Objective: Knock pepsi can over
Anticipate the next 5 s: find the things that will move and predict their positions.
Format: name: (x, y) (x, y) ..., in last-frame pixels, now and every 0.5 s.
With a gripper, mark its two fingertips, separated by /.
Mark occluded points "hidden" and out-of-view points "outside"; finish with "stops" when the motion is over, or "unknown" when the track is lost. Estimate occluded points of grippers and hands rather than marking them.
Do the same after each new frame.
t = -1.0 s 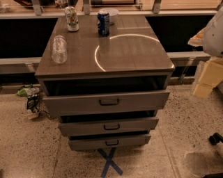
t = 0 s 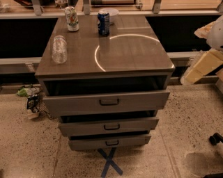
robot gripper with yellow fingers: (184, 82)/(196, 33) (171, 66)/(189, 29) (154, 55)/(174, 26) (151, 53)/(171, 25) (140, 47)/(162, 19) (125, 43)/(146, 21) (111, 41)/(132, 23) (103, 38)/(125, 21) (101, 36)/(123, 20) (98, 32)/(118, 18) (94, 29)/(112, 17)

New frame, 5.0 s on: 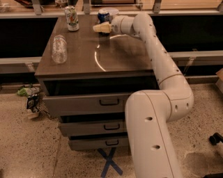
blue Pepsi can: (104, 24) (103, 23) (105, 19) (112, 18) (118, 26) (121, 30) (123, 33) (120, 38) (120, 43) (118, 45) (119, 48)
robot gripper with yellow fingers: (94, 29)/(112, 17) (96, 25)/(104, 17) (100, 21)/(106, 13) (108, 22)/(113, 13) (114, 31)/(118, 19) (119, 36)/(119, 23) (123, 40)/(118, 26) (122, 45)/(115, 31) (122, 50)/(114, 35) (121, 51)/(113, 37) (123, 56)/(110, 37)

